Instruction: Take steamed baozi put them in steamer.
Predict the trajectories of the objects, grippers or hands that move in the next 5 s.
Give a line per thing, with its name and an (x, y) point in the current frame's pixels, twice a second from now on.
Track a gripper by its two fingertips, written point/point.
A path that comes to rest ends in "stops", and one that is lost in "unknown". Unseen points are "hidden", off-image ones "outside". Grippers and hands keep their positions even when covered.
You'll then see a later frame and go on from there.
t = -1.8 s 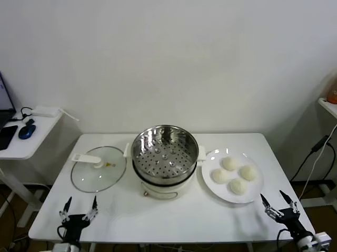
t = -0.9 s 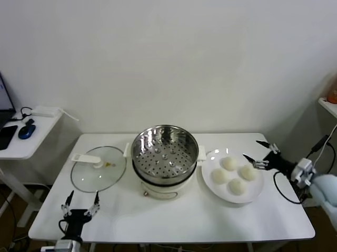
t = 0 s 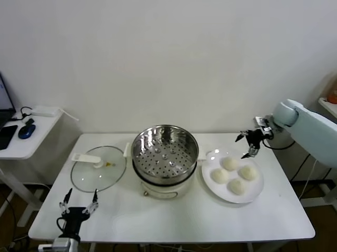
white baozi: (230, 163) (230, 163) (230, 163) (229, 163) (229, 163) (230, 162) (229, 143) (204, 125) (175, 134) (168, 139) (164, 142)
robot's left gripper: (72, 186)/(96, 186) (71, 187)/(95, 187) (70, 188)/(94, 189) (69, 189)/(94, 190) (69, 191)/(93, 190) (69, 192)/(93, 192) (69, 192)/(93, 192) (70, 191)/(94, 191) (66, 192)/(91, 191) stops
robot's right gripper: (238, 141)/(244, 158) (235, 146)/(241, 162) (231, 151)/(237, 167) (229, 154)/(235, 169) (229, 157)/(233, 169) (229, 153)/(234, 165) (222, 132)/(230, 144) (193, 121)/(205, 130) (164, 131)/(179, 136) (157, 137)/(171, 139) (157, 140)/(172, 142)

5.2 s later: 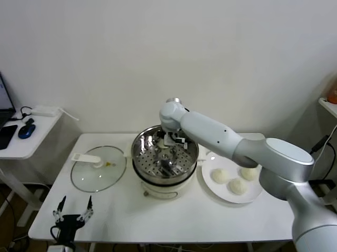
white baozi: (220, 176) (220, 176) (220, 176) (220, 176) (220, 176) (220, 176) (219, 175) (219, 175) (219, 174) (213, 155) (207, 135)
robot's right gripper: (156, 140)/(174, 142) (160, 131)/(178, 134) (194, 119)/(209, 133) (223, 135)/(229, 153) (223, 157)/(226, 174) (221, 163)/(224, 179) (220, 165)/(224, 181) (219, 167)/(222, 182) (220, 166)/(223, 180) (219, 151)/(222, 165) (204, 127)/(208, 142)

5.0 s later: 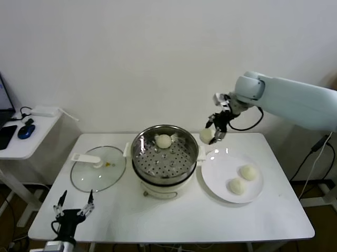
white baozi: (207, 135) (180, 134) (158, 145) (148, 152) (147, 155) stops
robot's right gripper: (204, 127)/(208, 142) (174, 126)/(178, 141) (153, 140)/(157, 154) (146, 145)/(150, 159) (145, 147)/(149, 161) (148, 143)/(152, 160) (170, 130)/(176, 148) (216, 134)/(222, 153) (241, 156)/(248, 174) (242, 170)/(250, 188) (235, 175)/(243, 192)

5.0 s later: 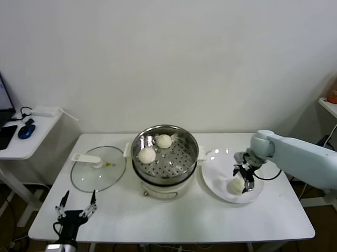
white baozi: (237, 186) (237, 186) (237, 185) (236, 180) (231, 165) (208, 145) (182, 144) (167, 160) (165, 166) (165, 168) (166, 169)
robot's right gripper: (235, 175)/(243, 192) (234, 176)/(242, 193) (235, 177)/(241, 193) (234, 176)/(241, 190) (227, 156)/(236, 171) (201, 136)/(217, 148) (169, 141)/(187, 144) (155, 159)/(173, 159) (155, 167)/(173, 167) (157, 169)/(174, 168) (156, 169)/(176, 168)

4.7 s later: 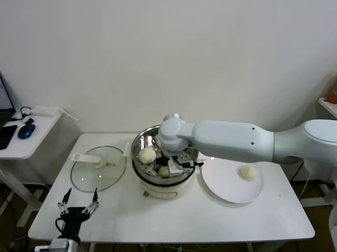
white baozi: (249, 172) (249, 172) (249, 172) (249, 172) (249, 172) (249, 172) (249, 172) (249, 172) (248, 172) (248, 171) (228, 160)
robot's left gripper: (71, 186)/(96, 185) (72, 186)/(97, 185) (72, 186)/(97, 185) (72, 180)/(98, 180) stops
robot's right gripper: (157, 169)/(175, 168) (156, 167)/(176, 167) (161, 157)/(183, 157) (186, 133)/(205, 144) (229, 127)/(238, 146) (250, 148)/(255, 166) (252, 160)/(258, 177) (247, 163)/(254, 180) (246, 164)/(253, 180) (247, 165)/(252, 178) (237, 145)/(241, 159)

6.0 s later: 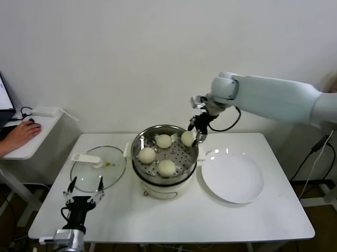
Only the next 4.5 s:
white baozi: (189, 138) (182, 146) (181, 150) stops
robot's right gripper: (191, 132)/(195, 146) (182, 140)/(186, 154) (182, 144)/(185, 157) (181, 145)/(184, 158) (180, 141)/(183, 157) (180, 130)/(183, 147) (185, 116)/(182, 134) (206, 110)/(193, 125) (232, 139)/(214, 146) (241, 163)/(221, 167)

